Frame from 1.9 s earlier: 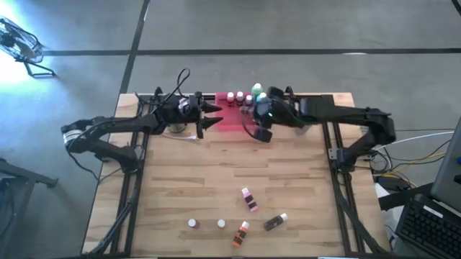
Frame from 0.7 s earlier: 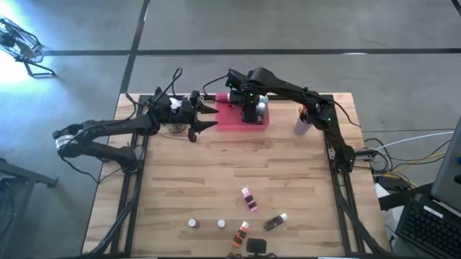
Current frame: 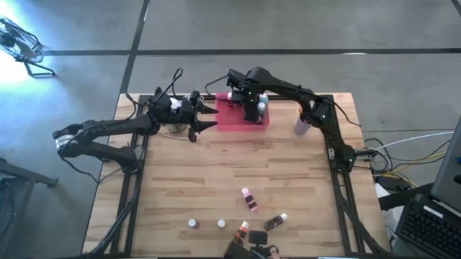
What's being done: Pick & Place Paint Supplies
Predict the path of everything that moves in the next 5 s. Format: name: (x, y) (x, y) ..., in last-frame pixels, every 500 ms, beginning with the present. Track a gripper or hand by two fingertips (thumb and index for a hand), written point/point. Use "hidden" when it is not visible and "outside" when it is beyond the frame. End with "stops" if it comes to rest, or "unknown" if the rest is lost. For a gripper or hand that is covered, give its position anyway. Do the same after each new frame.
robot's left gripper: (219, 112)/(218, 122) (219, 112)/(218, 122) (219, 112)/(218, 122) (219, 112)/(218, 122) (219, 112)/(218, 123) (219, 112)/(218, 122) (219, 112)/(218, 122) (219, 112)/(218, 122) (219, 113)/(218, 123) (227, 140)/(224, 149) (228, 156)/(225, 166)
robot's right gripper: (250, 111)/(250, 106) (250, 114)/(250, 110) (252, 115)/(252, 110) (252, 116)/(253, 107) (251, 112)/(251, 104) (250, 103)/(251, 97) (251, 121)/(251, 119) (254, 156)/(254, 156) (276, 198)/(275, 196) (275, 223)/(273, 214) (275, 228)/(274, 216)

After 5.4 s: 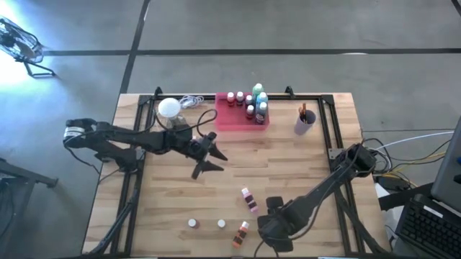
brown paint bottle: hidden hidden hidden hidden (271, 188) (275, 212) (265, 213) (266, 221) (267, 229) (268, 234) (261, 212)
robot's left gripper: (228, 160)/(224, 170) (228, 158)/(225, 168) (228, 158)/(225, 168) (228, 157)/(225, 167) (229, 149)/(225, 162) (228, 160)/(223, 174) (246, 182)/(239, 196) (246, 202)/(233, 212) (250, 203)/(239, 215) (253, 216)/(240, 226) (275, 187)/(268, 199)
robot's right gripper: (274, 232)/(273, 222) (277, 229)/(276, 219) (275, 228)/(274, 220) (271, 220)/(271, 215) (265, 180)/(268, 174) (269, 213)/(270, 204) (263, 225)/(262, 217) (262, 235)/(260, 230) (265, 240)/(263, 236) (266, 242)/(264, 237) (254, 201)/(254, 192)

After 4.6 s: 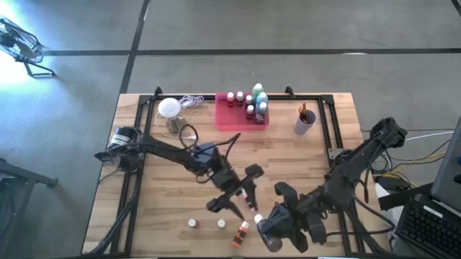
brown paint bottle: (268, 233) (259, 206) (256, 202) (258, 207) (256, 203) (256, 204) (256, 205) (256, 206) (258, 209) stops
robot's left gripper: (257, 211)/(244, 221) (277, 181)/(272, 194) (273, 178)/(272, 192) (266, 186)/(263, 200) (265, 190)/(261, 204) (265, 190)/(261, 204) (260, 192)/(258, 204) (256, 193)/(255, 205) (256, 192)/(253, 211) (258, 194)/(256, 211) (258, 195)/(255, 212)
robot's right gripper: (265, 239)/(263, 233) (254, 199)/(254, 190) (255, 206)/(255, 199) (257, 207)/(256, 200) (253, 200)/(253, 193) (252, 199)/(252, 192) (252, 203)/(252, 196) (250, 205)/(250, 198) (253, 210)/(252, 202) stops

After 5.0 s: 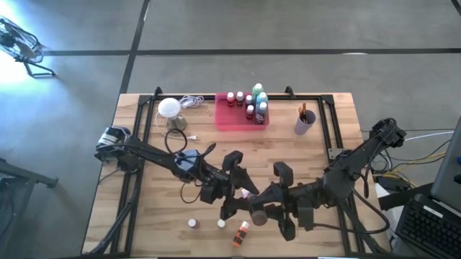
brown paint bottle: (257, 211) (257, 211) (258, 209) (253, 204) (260, 183) (243, 136) (229, 116) (219, 101) (220, 102) stops
robot's left gripper: (258, 195)/(255, 212) (258, 197)/(256, 209) (259, 198)/(257, 207) (260, 190)/(259, 200) (260, 169)/(259, 177) (235, 126)/(234, 132) (217, 97)/(215, 102) (215, 92)/(211, 96) (215, 90)/(210, 93) (219, 95)/(214, 97) (221, 97)/(216, 98)
robot's right gripper: (252, 213)/(251, 205) (252, 213)/(251, 205) (251, 212)/(250, 202) (254, 206)/(255, 188) (272, 195)/(277, 175) (277, 174)/(282, 162) (282, 148)/(291, 139) (292, 134)/(301, 128) (295, 130)/(305, 122) stops

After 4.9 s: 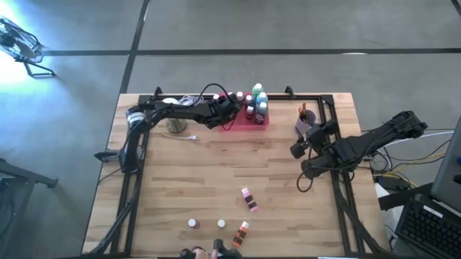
hand on the left: (215, 250)/(205, 253) (217, 250)/(206, 253) (219, 249)/(206, 253) (220, 249)/(207, 253) (220, 249)/(207, 253) (215, 258)/(204, 254) (214, 258)/(204, 251) (212, 258)/(205, 248) (212, 255)/(207, 245) (214, 255)/(210, 244) (211, 257)/(205, 249)
robot's left gripper: (220, 96)/(215, 98) (222, 97)/(217, 98) (222, 97)/(217, 99) (224, 96)/(215, 100) (224, 94)/(214, 98) (225, 98)/(215, 101) (232, 110)/(223, 114) (231, 116)/(222, 120) (230, 116)/(221, 119) (229, 117)/(223, 119) (231, 117)/(226, 118)

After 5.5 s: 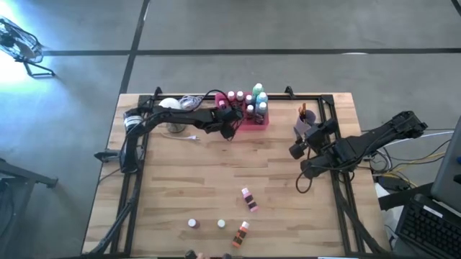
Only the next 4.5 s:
hand on the left: (208, 258)/(201, 254) outside outside outside (222, 249)/(207, 249) (228, 248)/(214, 244) (228, 246)/(213, 243) stops
robot's left gripper: (230, 113)/(225, 115) (241, 97)/(244, 103) (245, 107)/(246, 113) (235, 107)/(233, 113) (232, 109)/(229, 114) (229, 110)/(225, 113) (227, 113)/(222, 116) (230, 111)/(223, 115) (230, 113)/(223, 117) (227, 113)/(223, 116)

